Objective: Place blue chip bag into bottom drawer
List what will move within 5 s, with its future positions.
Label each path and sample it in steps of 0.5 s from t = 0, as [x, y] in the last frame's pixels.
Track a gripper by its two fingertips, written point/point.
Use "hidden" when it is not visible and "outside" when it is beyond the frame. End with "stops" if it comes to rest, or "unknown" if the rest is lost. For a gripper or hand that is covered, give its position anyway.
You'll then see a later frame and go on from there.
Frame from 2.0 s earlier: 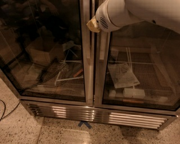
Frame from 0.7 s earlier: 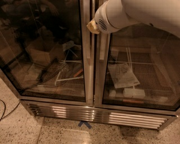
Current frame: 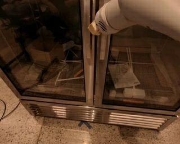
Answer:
robot gripper with yellow fingers: [93, 27]/[98, 22] [87, 32]/[102, 20] [82, 36]/[106, 18] [77, 42]/[111, 15] [76, 43]/[112, 14] [82, 37]/[108, 18] [85, 34]/[105, 20] [86, 33]/[102, 21] [84, 32]/[102, 20] [80, 33]/[103, 17] [77, 35]/[104, 16]

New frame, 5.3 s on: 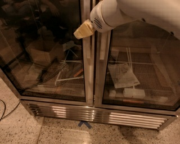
robot gripper with yellow fingers: [76, 36]/[105, 16] [80, 32]/[101, 18] [79, 33]/[100, 19] [78, 34]/[100, 20] [78, 34]/[100, 21] [75, 39]/[102, 20] [68, 48]/[109, 19] [68, 47]/[108, 19] [70, 44]/[105, 21] [74, 40]/[101, 22] [73, 39]/[100, 22]

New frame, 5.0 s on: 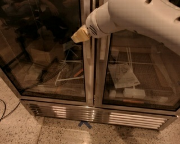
robot gripper with yellow fingers: [73, 39]/[100, 22] [77, 36]/[95, 24] [82, 32]/[91, 26] [83, 31]/[90, 26] stops

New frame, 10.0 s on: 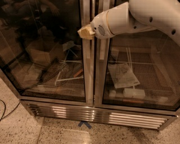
robot gripper with yellow fingers: [81, 32]/[93, 27] [81, 32]/[93, 27] [81, 32]/[93, 27] [82, 31]/[92, 27] [82, 31]/[91, 27] [82, 31]/[91, 27] [76, 38]/[98, 25] [68, 46]/[106, 23] [64, 51]/[109, 25] [64, 52]/[109, 25] [63, 52]/[108, 26]

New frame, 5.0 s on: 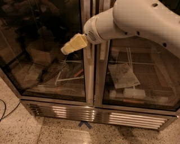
robot gripper with yellow fingers: [63, 52]/[108, 26] [63, 53]/[104, 26] [64, 54]/[101, 27] [64, 55]/[99, 28] [65, 53]/[100, 24] [67, 46]/[105, 11] [69, 41]/[108, 2] [68, 41]/[108, 2] [69, 42]/[110, 1] [71, 44]/[113, 1] [72, 45]/[115, 2]

